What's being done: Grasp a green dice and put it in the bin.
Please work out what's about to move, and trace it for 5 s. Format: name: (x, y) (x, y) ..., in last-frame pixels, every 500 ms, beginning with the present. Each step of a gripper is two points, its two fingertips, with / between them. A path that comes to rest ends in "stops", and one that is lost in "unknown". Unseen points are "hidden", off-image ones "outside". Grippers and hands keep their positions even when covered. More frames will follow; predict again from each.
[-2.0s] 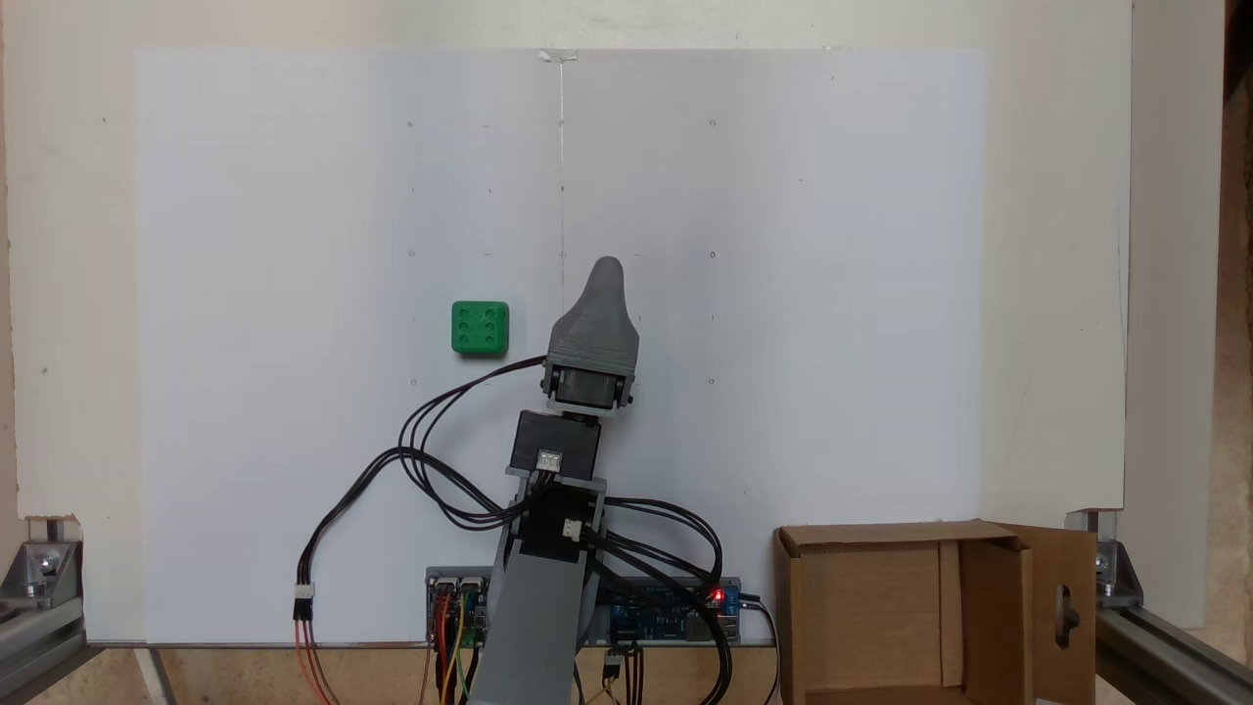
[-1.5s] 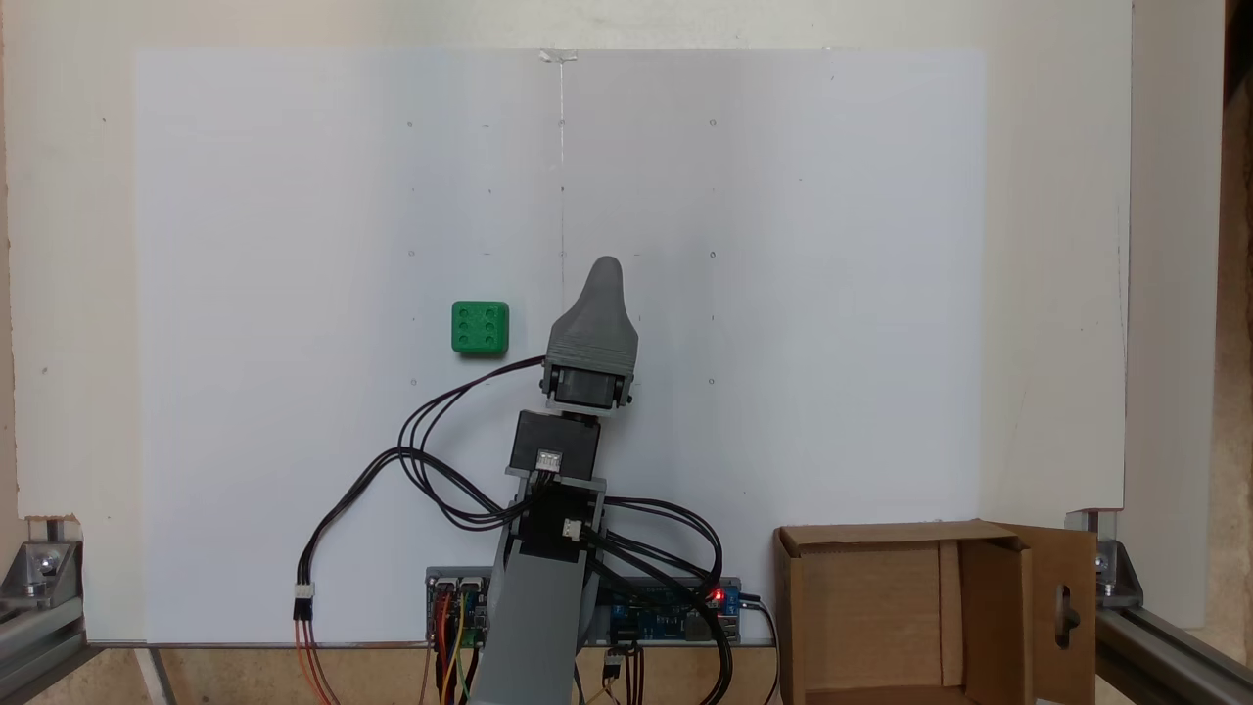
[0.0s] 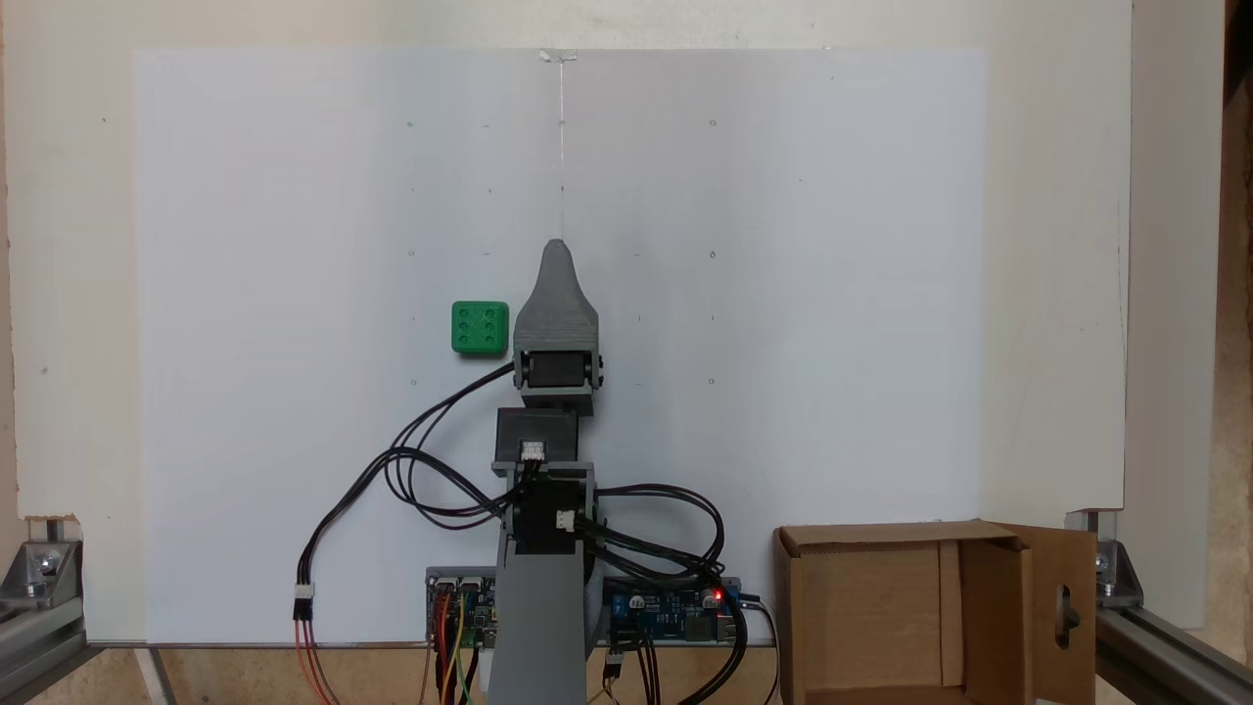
grey robot gripper: (556, 241)/(558, 247) (562, 206)/(562, 213) (523, 274)/(525, 352) (503, 267)/(506, 356) (484, 259)/(487, 359) (479, 259)/(479, 360) (485, 263)/(478, 360) stops

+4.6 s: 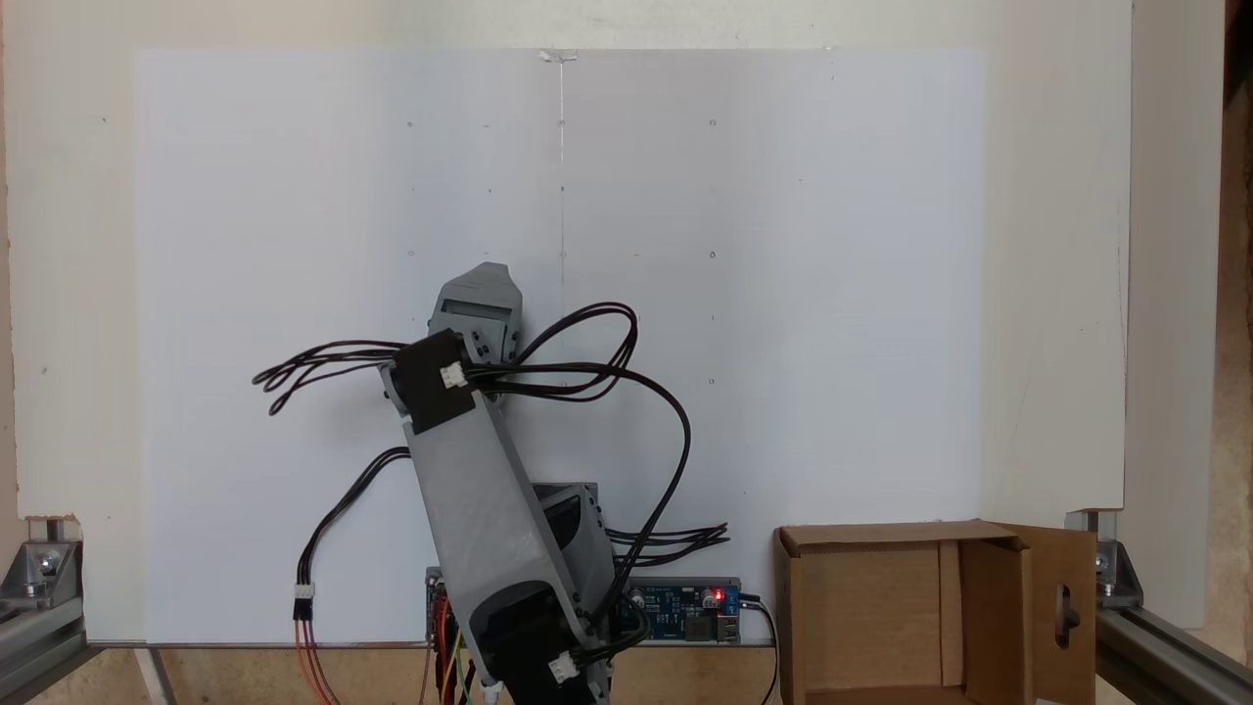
green dice: hidden hidden hidden hidden hidden hidden hidden (846, 497) (867, 613) (936, 617) (929, 616)
grey robot gripper: (495, 264)/(484, 362) (491, 262)/(480, 360) (490, 264)/(478, 359) (489, 276)/(478, 357) (486, 302)/(478, 354) (519, 296)/(503, 349) (675, 311)/(648, 360) (869, 495)/(816, 507) (893, 619)/(836, 613) (965, 627)/(873, 619) (853, 471)/(792, 469)

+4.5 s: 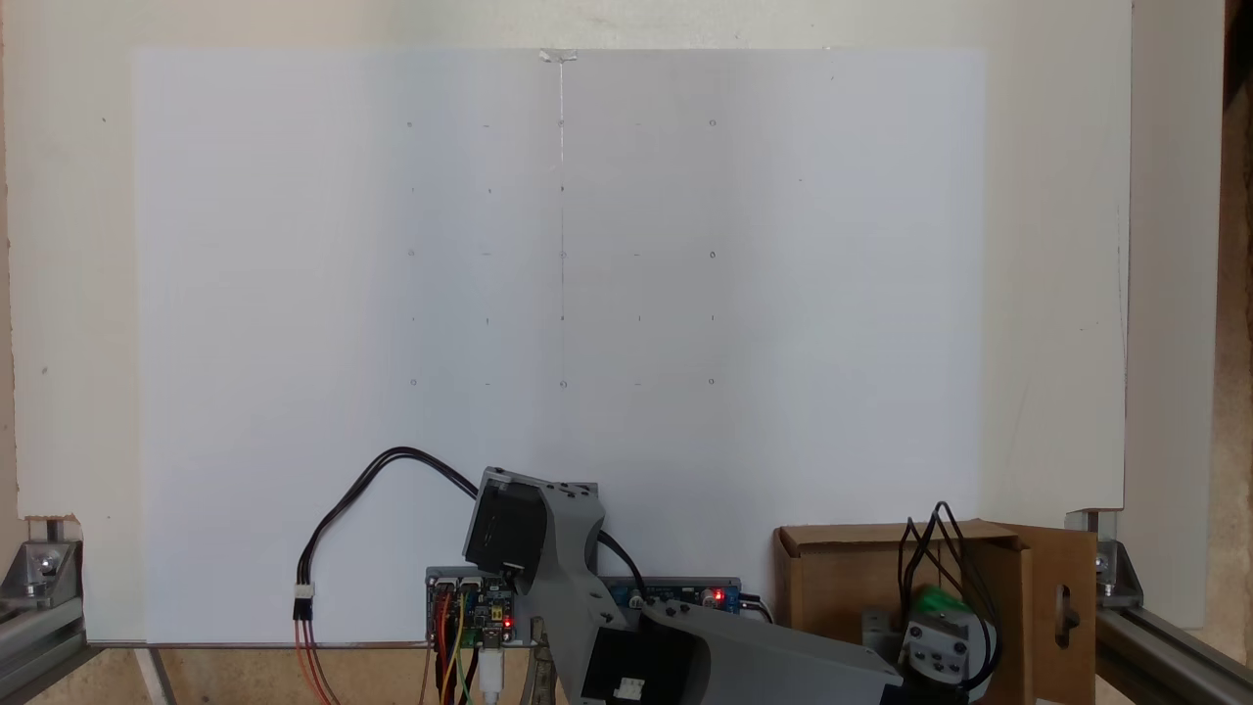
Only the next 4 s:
grey robot gripper: (965, 627)/(873, 619) (853, 471)/(792, 469) (741, 316)/(710, 320) (629, 161)/(629, 170) (590, 190)/(590, 199) (561, 217)/(562, 224) (564, 233)/(570, 237) (567, 249)/(578, 250) (565, 254)/(580, 251)

